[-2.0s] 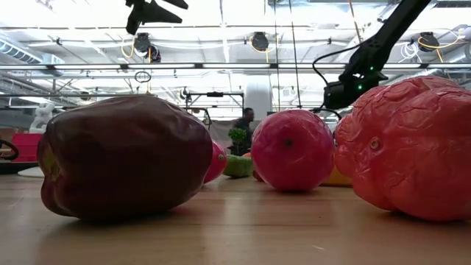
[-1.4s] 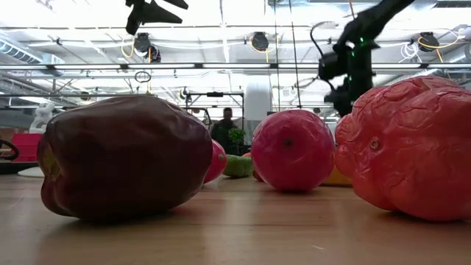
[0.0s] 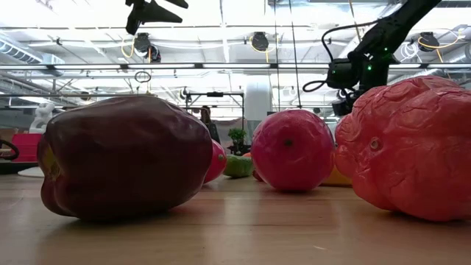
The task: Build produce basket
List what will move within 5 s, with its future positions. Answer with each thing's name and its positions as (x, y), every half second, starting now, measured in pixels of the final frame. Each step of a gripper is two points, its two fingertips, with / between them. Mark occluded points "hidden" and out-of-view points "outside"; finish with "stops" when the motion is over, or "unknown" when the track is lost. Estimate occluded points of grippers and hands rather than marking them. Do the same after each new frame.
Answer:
robot's right gripper: (367, 148)/(360, 144) (363, 147)/(358, 144) (372, 154)/(366, 151) (366, 149)/(363, 145) (340, 104)/(347, 103) (352, 120)/(381, 120) (351, 128)/(383, 126) (359, 144)/(390, 136) (352, 150)/(383, 145) (355, 155)/(383, 152) (335, 129)/(361, 133)

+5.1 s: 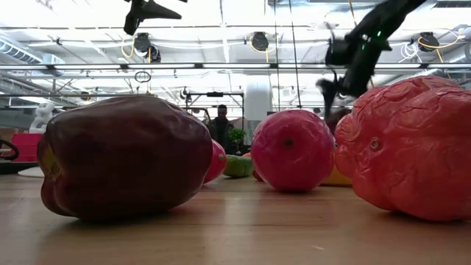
dark red apple: (341, 123) (298, 58) (269, 21) (268, 20) (271, 28) (274, 36) (274, 37) (274, 37) (272, 37) (271, 33) (270, 29)
robot's left gripper: (183, 16)/(188, 0) (187, 5)/outside (190, 3)/outside (218, 36)/outside (239, 48)/(251, 8) (238, 54)/(251, 12) (238, 57)/(253, 15) (252, 59)/(265, 16) (258, 52)/(268, 14) (260, 47)/(267, 16) (261, 43)/(266, 13)
robot's right gripper: (324, 115)/(349, 124) (288, 45)/(298, 67) (267, 5)/(271, 35) (269, 4)/(267, 34) (275, 9)/(270, 39) (280, 20)/(273, 50) (280, 20)/(273, 49) (280, 19)/(272, 49) (276, 19)/(269, 46) (276, 17)/(269, 44) (279, 9)/(275, 42)

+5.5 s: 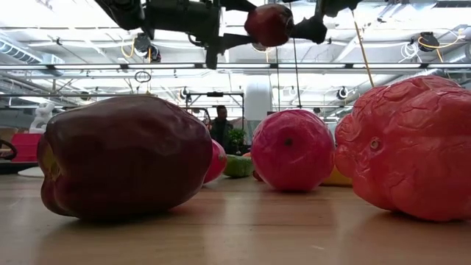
dark red apple: (269, 25) (251, 26) (220, 50) (191, 96) (187, 110) (189, 119) hidden hidden hidden hidden hidden
robot's left gripper: (259, 36)/(261, 10) (248, 37)/(248, 13) (209, 52)/(213, 31) (177, 97)/(190, 83) (179, 108)/(193, 96) (178, 118)/(196, 106) (170, 91)/(189, 72) (174, 69)/(190, 44) (190, 29)/(199, 7) outside (245, 9)/outside
robot's right gripper: (284, 0)/(283, 33) (302, 7)/(305, 34) (307, 19)/(314, 42) (296, 20)/(309, 46) (293, 14)/(306, 43) (290, 9)/(304, 38) (289, 3)/(303, 34) outside/(305, 35) (334, 12)/(340, 49) (361, 5)/(361, 47) (370, 3)/(368, 45)

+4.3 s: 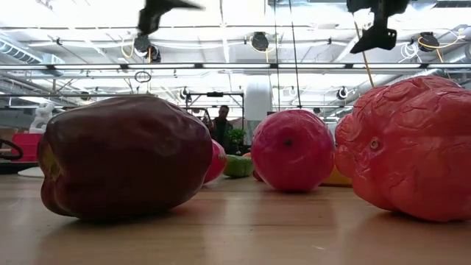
red and yellow mango: (196, 160) (196, 160) (196, 160) (196, 160) (196, 160) (210, 123) (224, 87) (238, 50) (242, 29) (246, 8) (248, 0)
robot's left gripper: (208, 6)/outside outside (217, 38)/outside (210, 68)/(193, 46) (185, 134)/(150, 129) (182, 158)/(153, 162) (186, 154)/(168, 153) (226, 63)/(230, 39) (231, 2)/outside outside outside
robot's right gripper: (350, 11)/(352, 49) (367, 2)/(366, 44) (366, 3)/(371, 45) outside/(348, 37) outside/(323, 26) outside/(291, 21) outside/(291, 24) (301, 3)/(308, 40) (308, 6)/(311, 36) (310, 1)/(313, 32) (310, 1)/(313, 32)

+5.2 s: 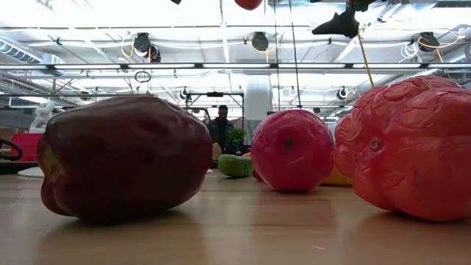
red and yellow mango: (247, 0) (245, 0) (242, 0) (240, 0) (238, 0) hidden (163, 20) hidden hidden hidden hidden
robot's left gripper: outside outside (237, 1)/outside outside outside outside (142, 44)/(153, 35) (134, 90)/(145, 87) (127, 123)/(138, 124) (123, 115)/(143, 117) (160, 69)/(173, 62)
robot's right gripper: (311, 1)/(313, 31) (311, 1)/(313, 31) outside/(313, 32) outside/(316, 34) outside/(311, 16) outside/(305, 4) (301, 6)/(301, 6) outside outside outside outside

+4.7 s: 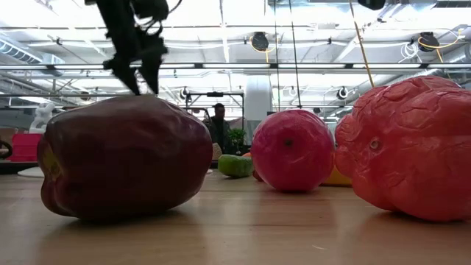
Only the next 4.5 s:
robot's left gripper: (141, 96)/(158, 94) (170, 57)/(181, 46) (170, 6)/outside outside outside (155, 3)/outside (156, 3)/outside (169, 12)/(171, 9) (185, 6)/(187, 3) (184, 7)/(186, 4)
robot's right gripper: outside outside outside outside (317, 18)/(318, 18) (329, 67)/(326, 73) (321, 123)/(315, 123) (327, 148)/(319, 147) (327, 169)/(319, 168) (323, 167)/(319, 166)

